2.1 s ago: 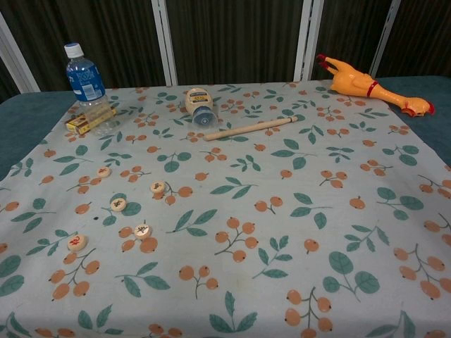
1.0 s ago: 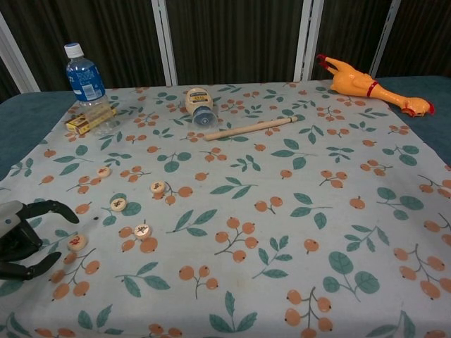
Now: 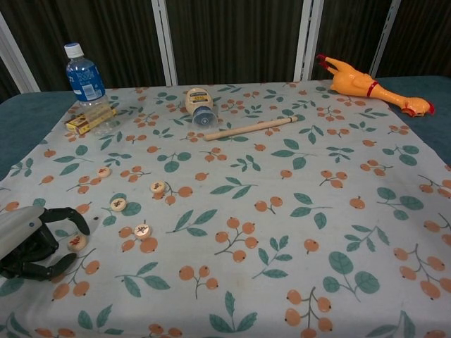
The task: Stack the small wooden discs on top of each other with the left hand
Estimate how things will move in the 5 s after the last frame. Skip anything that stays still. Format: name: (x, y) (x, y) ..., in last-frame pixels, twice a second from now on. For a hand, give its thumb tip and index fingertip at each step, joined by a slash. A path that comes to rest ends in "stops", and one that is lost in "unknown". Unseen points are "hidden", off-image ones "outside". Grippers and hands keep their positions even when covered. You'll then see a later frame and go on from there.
wooden disc with red character: (77, 243) (76, 244) (76, 219) (104, 194) (113, 199) (116, 202) stops
left robot hand: (75, 255)/(88, 234) (77, 254)/(87, 238) (79, 228)/(86, 213) (107, 202)/(113, 189) (115, 206)/(121, 193) (118, 208)/(125, 193) (122, 208)/(132, 185) (135, 234)/(147, 210) (139, 241)/(150, 218) (141, 243)/(151, 224) (141, 241)/(149, 228)

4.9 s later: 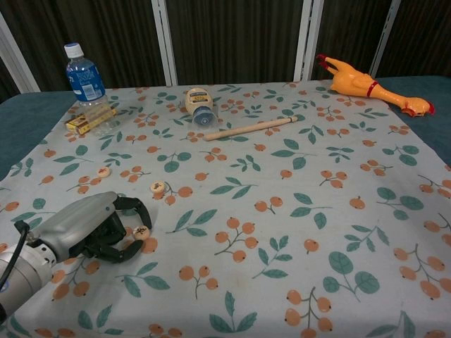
wooden disc with black character: (141, 233) (138, 232) (119, 190) (113, 188) (115, 196) stops
left robot hand: (142, 242)/(150, 228) (140, 241)/(146, 227) (121, 198)/(127, 184) (114, 195)/(120, 183) (116, 203)/(122, 190) (117, 204)/(123, 190) (122, 196)/(130, 179) (139, 185)/(147, 167) (156, 188)/(162, 172) (160, 193)/(165, 178) (156, 196)/(161, 181)

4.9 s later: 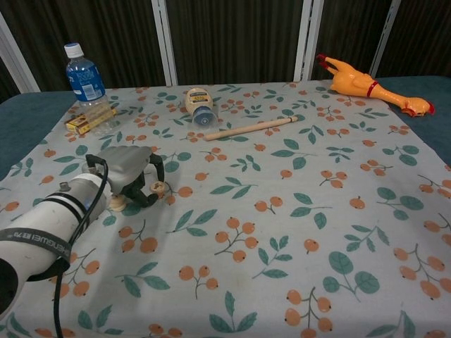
wooden disc with black character: (158, 187) (156, 187) (150, 181) (136, 172) (123, 182) (115, 189) stops
left robot hand: (156, 196)/(161, 181) (156, 195)/(159, 182) (151, 188)/(154, 175) (136, 180)/(140, 166) (123, 190)/(127, 176) (114, 197)/(120, 183) (113, 200)/(119, 185) (109, 184)/(116, 170) (100, 147)/(107, 134) (99, 162)/(105, 149) (101, 175)/(106, 162)

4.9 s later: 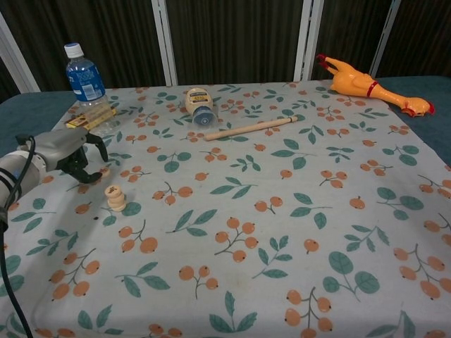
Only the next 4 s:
wooden disc with red character: (104, 173) (104, 173) (106, 164) (105, 161) (97, 180) (109, 182) (112, 185) stops
left robot hand: (101, 174)/(106, 161) (101, 178)/(106, 166) (104, 170)/(108, 158) (103, 168)/(107, 155) (94, 187)/(100, 173) (106, 190)/(112, 175) (109, 192)/(115, 178) (109, 193)/(117, 179) (56, 160)/(58, 136)

